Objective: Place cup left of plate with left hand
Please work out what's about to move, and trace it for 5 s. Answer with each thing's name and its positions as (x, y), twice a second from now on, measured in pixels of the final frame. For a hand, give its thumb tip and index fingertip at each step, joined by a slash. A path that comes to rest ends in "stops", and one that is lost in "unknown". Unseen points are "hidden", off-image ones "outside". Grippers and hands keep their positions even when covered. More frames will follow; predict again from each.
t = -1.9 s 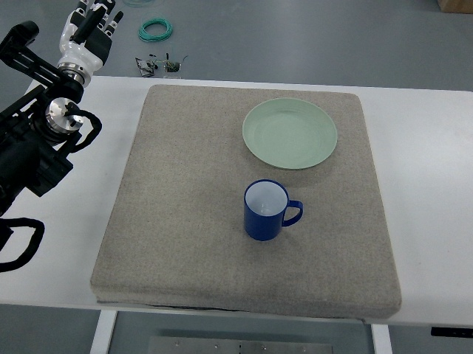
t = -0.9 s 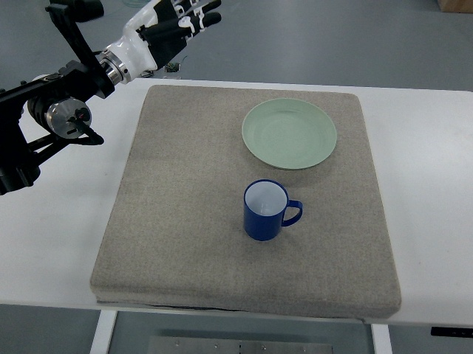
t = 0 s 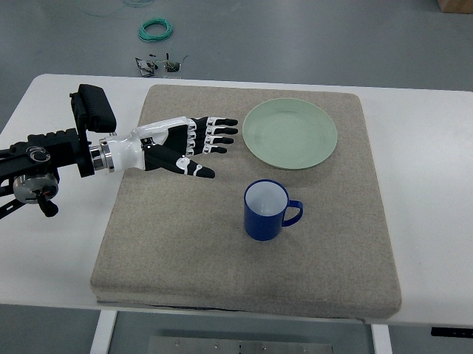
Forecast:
blue mug: (269, 210) (269, 210) (269, 210) (269, 210) (269, 210) (269, 210) (273, 210) (276, 208) (274, 198) (257, 151) (211, 108)
black and white robot hand: (214, 175)/(237, 122) (216, 203)/(243, 150) (224, 224)/(254, 170) (238, 229)/(267, 177) (250, 227)/(276, 176) (260, 228)/(284, 177) (269, 230)/(294, 178) (275, 226)/(292, 179) (276, 211)/(283, 172) (261, 165)/(261, 125) (220, 118)/(210, 84)

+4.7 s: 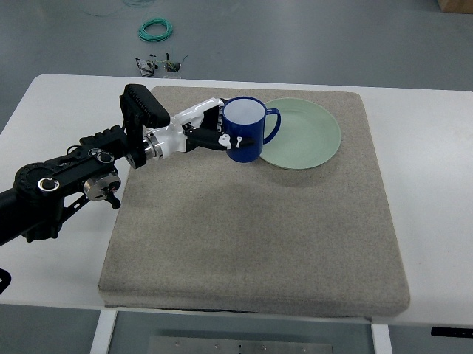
blue mug: (248, 129) (190, 96) (184, 104) (178, 112) (172, 120) (172, 125) stops
black and white robot hand: (253, 142)/(250, 103) (201, 105)/(188, 73) (195, 112)/(182, 80) (189, 120)/(175, 88) (183, 128)/(169, 95) (186, 131)/(179, 93) (189, 127)/(179, 83) (183, 119)/(178, 66) outside outside outside

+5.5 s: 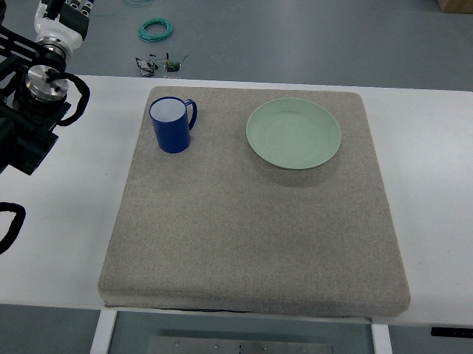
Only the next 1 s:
black and white robot hand: outside (107, 2)/(98, 0) (125, 16)/(120, 1)

